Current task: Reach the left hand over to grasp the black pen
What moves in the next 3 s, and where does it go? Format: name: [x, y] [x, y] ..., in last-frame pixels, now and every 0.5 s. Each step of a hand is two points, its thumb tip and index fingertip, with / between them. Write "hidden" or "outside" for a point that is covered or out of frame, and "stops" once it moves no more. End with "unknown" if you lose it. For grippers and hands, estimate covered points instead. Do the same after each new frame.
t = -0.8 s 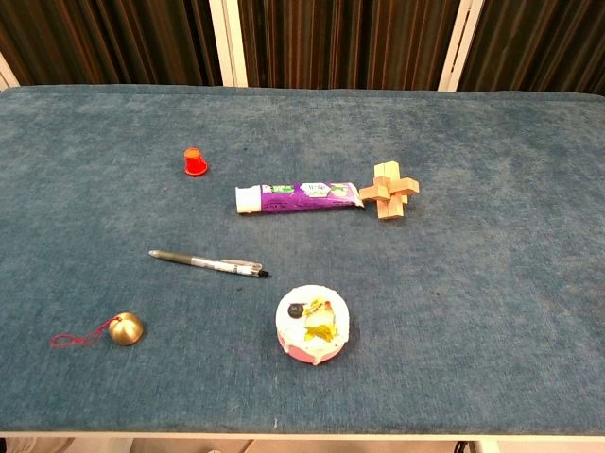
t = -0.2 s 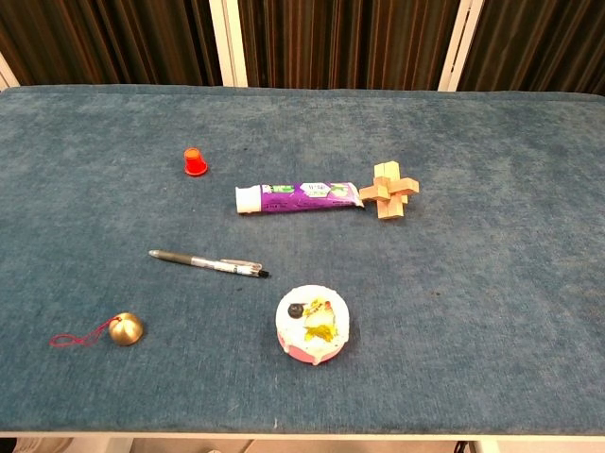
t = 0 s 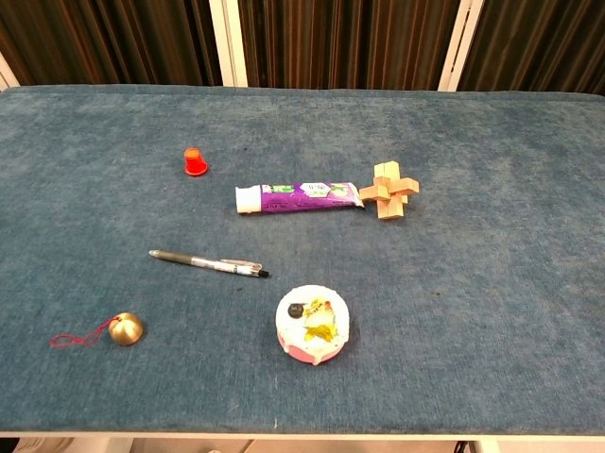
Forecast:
left robot hand: outside [64, 225]/[106, 140] [112, 236]/[147, 168] [158, 254]/[183, 210] [181, 274]/[198, 244] [194, 278]/[206, 257] [211, 274]/[216, 265]

